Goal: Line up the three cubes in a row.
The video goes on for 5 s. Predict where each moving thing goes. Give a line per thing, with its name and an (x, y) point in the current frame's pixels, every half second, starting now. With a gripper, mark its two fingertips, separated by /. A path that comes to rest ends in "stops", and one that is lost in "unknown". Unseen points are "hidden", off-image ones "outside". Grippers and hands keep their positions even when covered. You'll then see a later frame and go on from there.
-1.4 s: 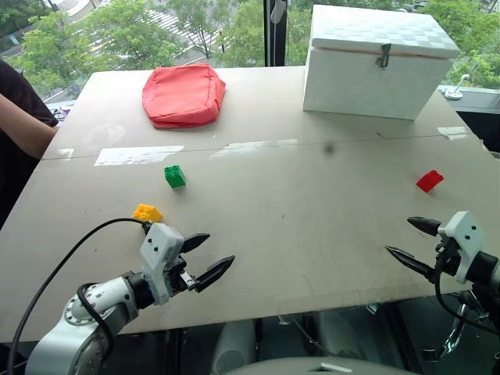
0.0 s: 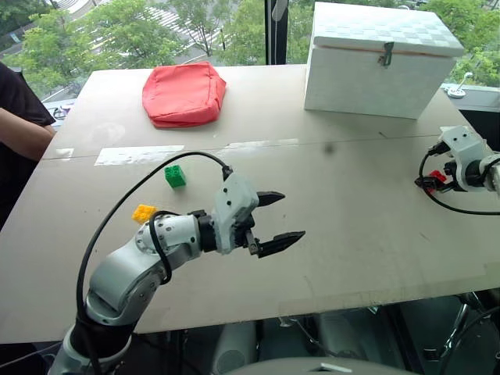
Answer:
red cube: (434, 180) (395, 184) (347, 189) (303, 191) (300, 193) stops
left gripper: (285, 195)/(305, 232) (270, 203)/(290, 239) (249, 215)/(270, 249) (231, 226)/(253, 259) (224, 223)/(247, 256) (215, 219)/(240, 250) (190, 203)/(220, 224) (162, 193)/(196, 204) (143, 176)/(174, 188) (155, 170)/(180, 178) (169, 165)/(192, 171)
right gripper: (427, 154)/(414, 182) (391, 165)/(382, 190) (346, 176)/(339, 197) (304, 183)/(300, 201) (301, 184)/(298, 203) (298, 181)/(297, 205) (295, 170)/(294, 203) (297, 155)/(293, 198) (313, 167)/(301, 212) (321, 175)/(307, 221) (325, 176)/(311, 223)

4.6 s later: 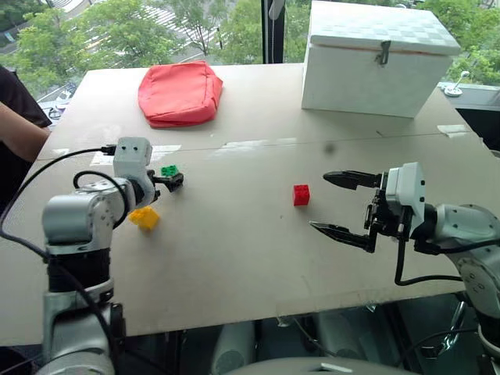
green cube: (172, 177) (173, 175) (188, 177) (223, 187) (258, 197) (265, 198) (265, 201) (263, 201) (268, 200) stops
yellow cube: (145, 217) (146, 216) (147, 216) hidden hidden hidden hidden (147, 216) (165, 208) (196, 196) (223, 196)
left gripper: (159, 170)/(183, 177) (169, 166)/(189, 172) (185, 171)/(196, 179) (222, 179)/(231, 192) (260, 187)/(265, 205) (267, 185)/(270, 206) (246, 181)/(252, 207) (149, 178)/(177, 192) (146, 193)/(172, 204) (194, 186)/(206, 200) (226, 185)/(228, 205)
right gripper: (323, 177)/(309, 222) (326, 175)/(312, 222) (331, 178)/(317, 224) (343, 186)/(328, 229) (355, 194)/(338, 234) (359, 197)/(340, 236) (357, 196)/(339, 236) (338, 193)/(325, 234) (333, 199)/(323, 242) (337, 204)/(326, 247) (348, 207)/(334, 250)

